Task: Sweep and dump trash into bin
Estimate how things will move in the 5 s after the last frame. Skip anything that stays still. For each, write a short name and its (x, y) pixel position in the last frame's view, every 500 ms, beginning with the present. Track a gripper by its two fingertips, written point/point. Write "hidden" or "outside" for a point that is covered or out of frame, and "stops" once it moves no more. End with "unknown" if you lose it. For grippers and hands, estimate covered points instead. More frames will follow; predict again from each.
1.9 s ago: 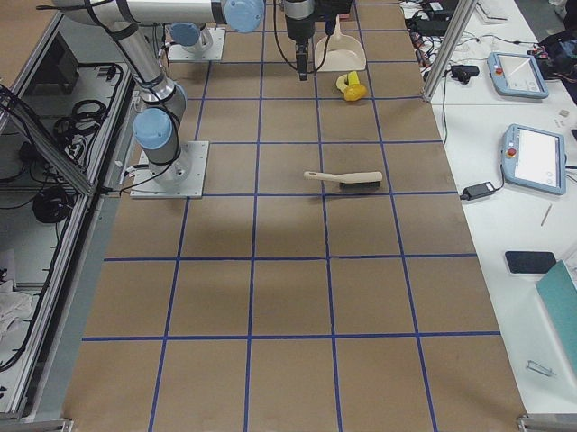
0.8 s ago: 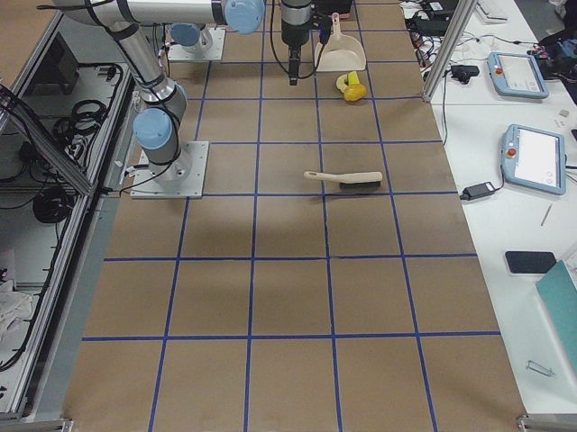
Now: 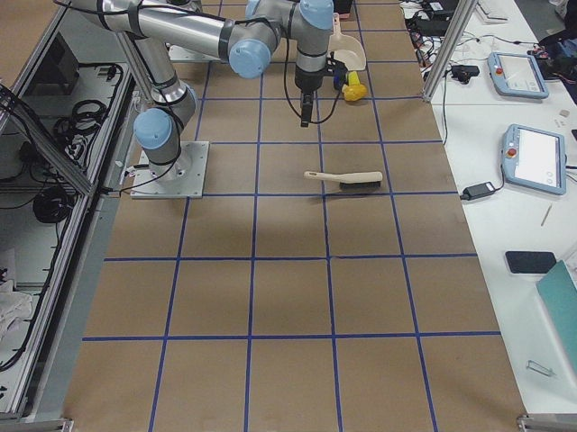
cream hand brush with black bristles: (347, 179) (347, 179) (347, 179) (347, 179) (347, 179) (348, 179) (350, 178) (355, 173) (358, 160) (357, 141) (353, 126)
robot's left gripper: outside outside outside (356, 12)/(337, 15) (354, 19)/(337, 21) (347, 23)/(329, 24) (344, 23)/(327, 23) (344, 26)/(327, 26) (339, 28)/(332, 28) stops
robot's right gripper: (305, 107)/(304, 127) (314, 137)/(316, 156) (317, 157)/(319, 176) (317, 166)/(319, 184) (315, 170)/(316, 186) (315, 173)/(315, 184) (316, 176)/(316, 182) (322, 172)/(323, 178) (325, 162)/(326, 168) (326, 137)/(326, 143) (321, 114)/(322, 118)

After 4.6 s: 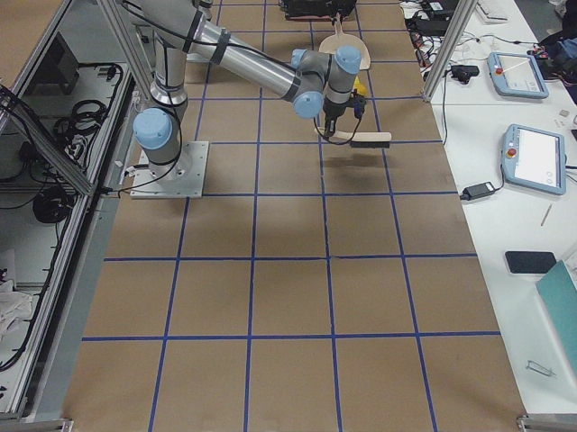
cream hand brush with black bristles: (357, 139) (352, 124) (347, 109) (345, 99) (343, 88) (342, 76) (340, 64) (339, 56) (337, 50) (336, 45) (345, 71)
orange-yellow lump: (355, 93) (355, 93) (355, 93) (356, 90) (358, 84) (362, 77) (366, 70) (366, 66) (364, 64) (363, 62) (366, 51)
yellow sponge piece: (353, 78) (353, 78) (353, 78) (352, 76) (353, 73) (358, 67) (362, 62) (363, 59) (362, 58) (362, 56) (362, 45)
pale yellow curved peel: (342, 83) (342, 83) (342, 83) (342, 81) (342, 76) (343, 70) (344, 63) (344, 60) (343, 59) (342, 58) (344, 48)
robot's right gripper: (326, 133)/(326, 138) (320, 112)/(321, 116) (317, 103)/(317, 107) (315, 94)/(314, 98) (316, 81)/(315, 85) (316, 66)/(314, 70) (314, 54)/(312, 58) (312, 43)/(310, 47) (309, 30)/(307, 35) (307, 32)/(305, 36) (318, 51)/(316, 55)

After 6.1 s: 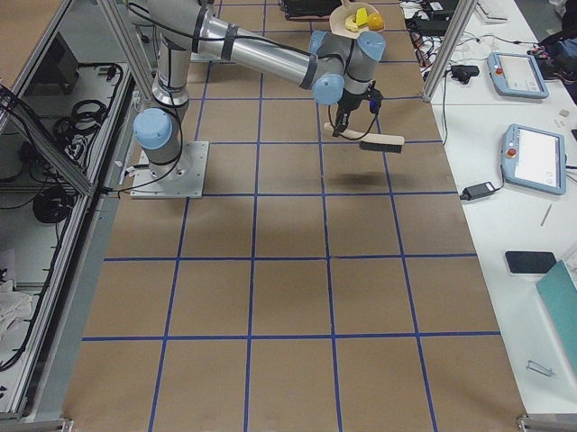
cream hand brush with black bristles: (368, 139) (362, 151) (357, 163) (351, 176) stops
robot's left gripper: outside/(338, 0) outside outside outside outside outside outside outside outside outside outside
robot's right gripper: (335, 133)/(335, 138) (329, 156)/(329, 162) (323, 168)/(323, 173) (318, 172)/(318, 178) (316, 173)/(317, 179) (318, 174)/(318, 180) (318, 175)/(318, 180) (317, 174)/(318, 181) (319, 169)/(320, 184) (323, 154)/(325, 173) (323, 125)/(325, 144)

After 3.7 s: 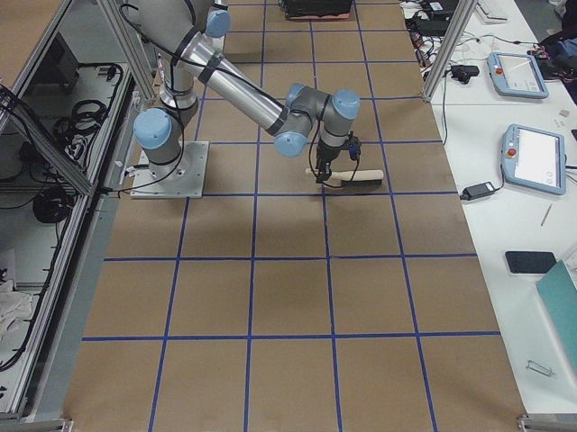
beige dustpan: hidden hidden hidden hidden hidden hidden hidden hidden (344, 16) (346, 40) (345, 48)
robot's left gripper: outside outside outside outside outside outside outside outside outside (349, 18)/(342, 18) (347, 26)/(340, 26)
robot's right gripper: (317, 174)/(318, 182) (320, 164)/(322, 182) (324, 141)/(326, 159) (325, 116)/(328, 134) (325, 101)/(330, 118) (313, 80)/(320, 98) (297, 74)/(304, 92) stops

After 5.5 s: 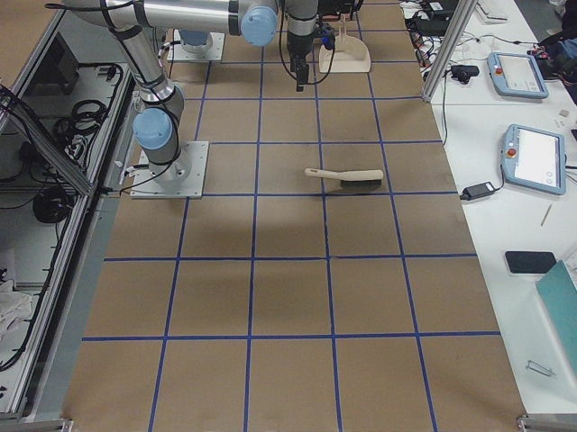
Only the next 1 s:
robot's left gripper: (350, 22)/(340, 22) (354, 1)/(343, 1) outside

